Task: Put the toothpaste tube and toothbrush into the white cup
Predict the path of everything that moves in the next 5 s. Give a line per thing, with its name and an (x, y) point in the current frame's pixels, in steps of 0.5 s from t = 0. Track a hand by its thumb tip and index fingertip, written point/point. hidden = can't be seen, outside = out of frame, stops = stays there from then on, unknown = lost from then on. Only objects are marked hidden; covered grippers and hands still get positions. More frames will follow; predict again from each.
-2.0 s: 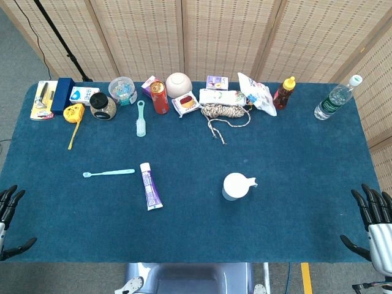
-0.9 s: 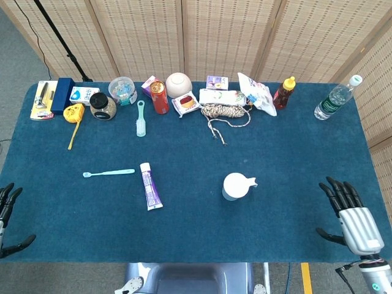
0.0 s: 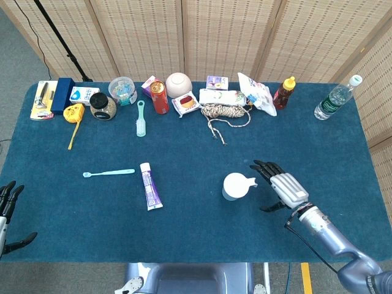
white cup: (237, 186) (237, 186) (235, 192) (227, 190) (205, 176) (189, 178) (184, 183) stops
left robot hand: (37, 233)/(24, 186) (37, 232)/(24, 185) (37, 232)/(24, 184) (37, 232)/(23, 184) (34, 231)/(19, 183) (34, 229)/(19, 182) (34, 229)/(18, 182) (33, 230)/(17, 182) (34, 230)/(21, 183) (49, 228)/(43, 182) (63, 215)/(70, 174)
right robot hand: (260, 208)/(250, 166) (247, 204)/(236, 165) (238, 205)/(232, 178) (231, 204)/(223, 176) (209, 188)/(203, 160) (193, 190)/(187, 163) (189, 196)/(181, 169) (195, 199)/(182, 161) (225, 194)/(209, 151) (293, 193)/(292, 150) (322, 211)/(332, 167)

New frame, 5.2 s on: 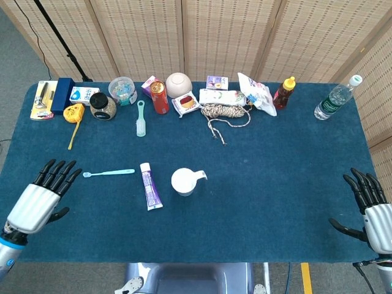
purple toothpaste tube: (151, 187) (151, 187) (151, 187) (151, 187) (147, 186) (141, 181) (134, 171) (153, 168) (183, 173) (186, 174) (175, 173)
left robot hand: (69, 209)/(81, 170) (116, 186)/(135, 170) (143, 188)/(159, 175) (150, 189)/(164, 182) (146, 189)/(158, 185) (139, 184)/(150, 180) (133, 177)/(142, 166) (154, 177)/(161, 165) (184, 181)/(189, 169) (188, 182)/(192, 170) (178, 180)/(181, 170)
right robot hand: (330, 220)/(344, 176) (326, 217)/(342, 173) (326, 217)/(343, 173) (327, 217)/(344, 173) (326, 218)/(344, 174) (324, 219)/(341, 175) (322, 219)/(337, 176) (320, 220)/(334, 176) stops

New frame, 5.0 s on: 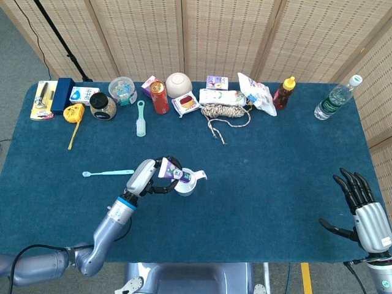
purple toothpaste tube: (175, 173) (177, 175) (188, 179) (187, 184) stops
left robot hand: (178, 180)/(181, 170) (178, 182)/(181, 167) (173, 181)/(177, 147) (145, 173)/(148, 139) (115, 179)/(122, 152) (119, 177)/(123, 161) (121, 177)/(124, 163) (123, 178)/(125, 166) (124, 176)/(125, 168) stops

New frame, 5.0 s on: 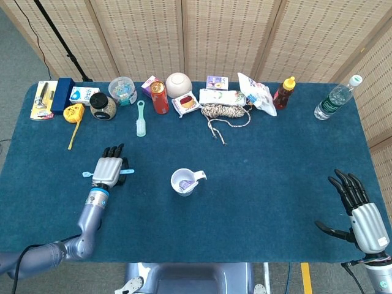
light blue toothbrush: (109, 173) (108, 170) (115, 166) (127, 164) (142, 164) (160, 167) (177, 175) (180, 176) (177, 178) (173, 184) (172, 187)
left robot hand: (125, 175)/(126, 170) (124, 173)/(126, 168) (127, 168)/(129, 163) (128, 167)/(130, 161) (138, 165)/(141, 160) (156, 170)/(160, 164) (173, 177)/(177, 171) (177, 178)/(180, 172) (176, 179)/(179, 164) (166, 176)/(170, 139) (121, 172)/(117, 130)

